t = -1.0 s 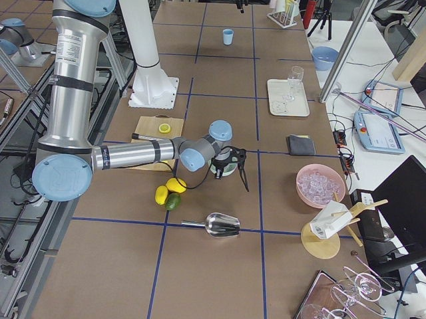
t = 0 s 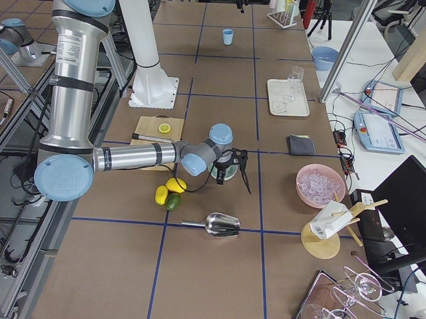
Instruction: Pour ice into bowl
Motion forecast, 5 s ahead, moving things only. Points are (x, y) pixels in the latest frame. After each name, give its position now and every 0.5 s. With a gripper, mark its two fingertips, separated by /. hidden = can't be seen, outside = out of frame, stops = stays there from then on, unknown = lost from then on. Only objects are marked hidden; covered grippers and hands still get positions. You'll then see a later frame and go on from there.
robot's left gripper: (245, 5)/(241, 12) (244, 6)/(240, 12) (244, 2)/(240, 7) outside/(240, 2) outside outside outside outside outside stops
robot's right gripper: (224, 168)/(221, 182) (230, 172)/(229, 191) (236, 192)/(240, 213) (232, 202)/(236, 224) (233, 200)/(237, 223) (236, 198)/(240, 220) (238, 196)/(243, 218) (238, 195)/(243, 217) (239, 192)/(244, 214) stops

